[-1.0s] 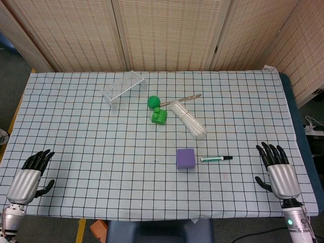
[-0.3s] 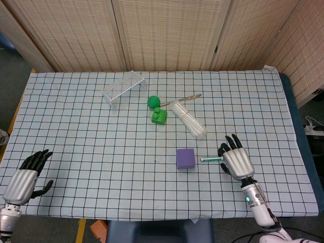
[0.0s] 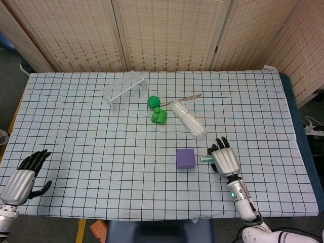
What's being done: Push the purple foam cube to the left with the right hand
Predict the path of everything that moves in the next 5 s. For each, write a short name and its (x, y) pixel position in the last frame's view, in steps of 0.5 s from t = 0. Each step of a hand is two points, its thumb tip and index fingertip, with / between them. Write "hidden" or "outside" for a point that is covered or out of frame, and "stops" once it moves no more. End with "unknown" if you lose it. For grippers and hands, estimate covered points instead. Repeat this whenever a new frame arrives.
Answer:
purple foam cube: (186, 158) (186, 158) (186, 158) (186, 158) (186, 158) (186, 158) (186, 158) (180, 159) (166, 161) (152, 163) (140, 165)
green and white marker with black cap: (217, 158) (217, 158) (217, 158) (217, 161) (218, 163) (222, 163) (218, 157) (207, 157) (191, 158) (176, 159) (165, 160)
right robot hand: (213, 164)/(210, 153) (215, 164)/(211, 152) (213, 163)/(209, 153) (211, 165)/(207, 154) (212, 165)/(208, 155) (215, 165)/(212, 154) (212, 160)/(209, 149) (201, 160)/(198, 150) (185, 161)/(181, 151) (171, 162)/(166, 152) (159, 164)/(154, 154)

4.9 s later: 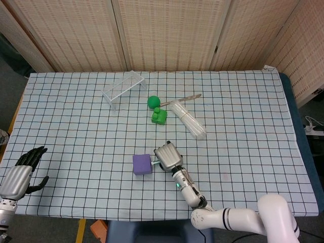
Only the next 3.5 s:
purple foam cube: (142, 165) (131, 166) (122, 169) (116, 171) stops
green and white marker with black cap: (167, 160) (155, 159) (146, 162) (141, 163) (154, 158) (190, 161) (214, 161) (213, 157)
right robot hand: (161, 164)/(156, 154) (149, 164)/(144, 154) (140, 166)/(135, 157) (134, 167)/(129, 158) (147, 163)/(142, 153) (183, 165)/(180, 154) (210, 169)/(206, 152) (214, 171)/(207, 145)

